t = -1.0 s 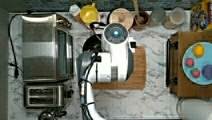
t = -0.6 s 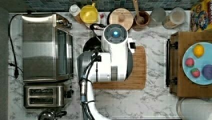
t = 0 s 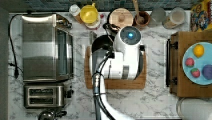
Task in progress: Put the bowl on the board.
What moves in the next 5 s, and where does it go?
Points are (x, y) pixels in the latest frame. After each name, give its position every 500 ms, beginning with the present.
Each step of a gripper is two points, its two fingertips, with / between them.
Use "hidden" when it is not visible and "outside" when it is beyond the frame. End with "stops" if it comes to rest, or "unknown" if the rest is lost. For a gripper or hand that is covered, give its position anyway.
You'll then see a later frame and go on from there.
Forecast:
black bowl: (105, 48) (122, 55) (131, 62) (138, 66) (133, 64) (135, 64) (140, 64) stops
gripper: (119, 59)/(117, 57) (136, 67)/(134, 64) (145, 80)/(144, 78) (141, 80)/(141, 78) (136, 78)/(136, 76) (138, 78)/(138, 75) (141, 82)/(141, 74) (138, 81)/(139, 73) (137, 79)/(137, 72) (138, 74)/(138, 67) (138, 73)/(138, 66)

